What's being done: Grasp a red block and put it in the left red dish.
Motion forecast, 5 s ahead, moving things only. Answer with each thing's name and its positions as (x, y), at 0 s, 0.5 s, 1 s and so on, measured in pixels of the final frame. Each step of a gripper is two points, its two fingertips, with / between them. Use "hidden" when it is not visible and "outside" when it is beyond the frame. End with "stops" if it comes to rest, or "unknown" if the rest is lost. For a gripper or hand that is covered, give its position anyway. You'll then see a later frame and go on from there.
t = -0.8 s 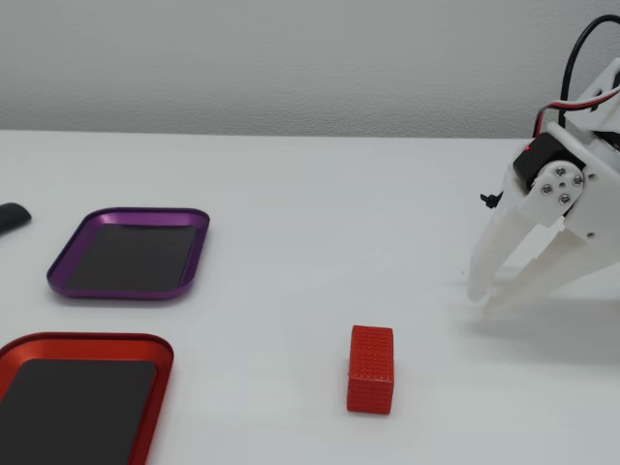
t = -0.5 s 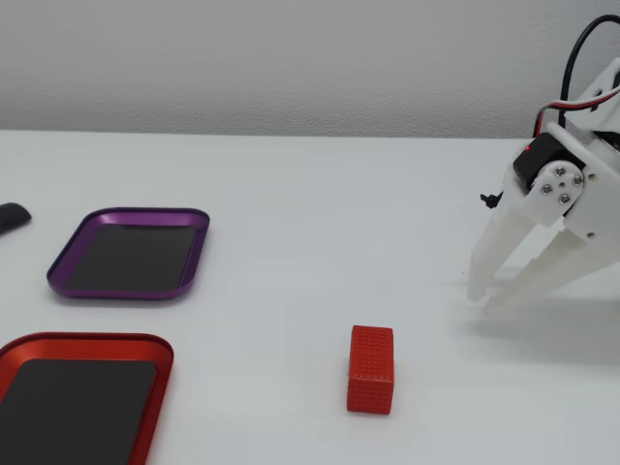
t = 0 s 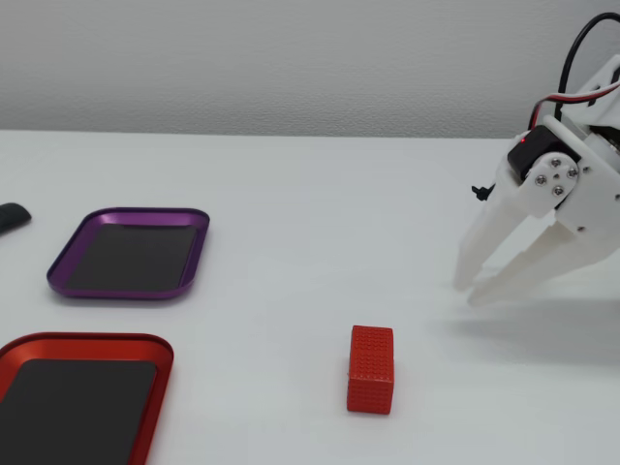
red block: (371, 369) (371, 369) (371, 369) (371, 369) (371, 369) (371, 369) (395, 370) (394, 367) (245, 257) (83, 356) (51, 402)
white robot gripper: (460, 288)/(472, 303) (434, 193)/(445, 211) (325, 275)/(451, 296) (296, 337)/(424, 346) (303, 358)/(420, 368) (305, 360)/(419, 369) (359, 373)/(420, 369) (352, 369)/(416, 364) (207, 235)/(279, 263) (44, 336)/(119, 360) (15, 386)/(87, 405)

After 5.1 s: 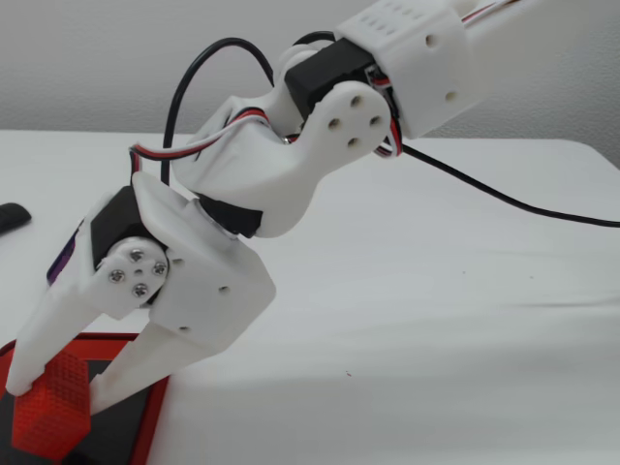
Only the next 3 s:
red block: (51, 406) (34, 420) (24, 428) stops
white robot gripper: (15, 390)/(87, 409) (35, 261)/(136, 304) (150, 77)/(266, 156) (385, 38)/(481, 133) (409, 228)/(477, 277) (425, 276)/(494, 319) (477, 308)/(500, 325)

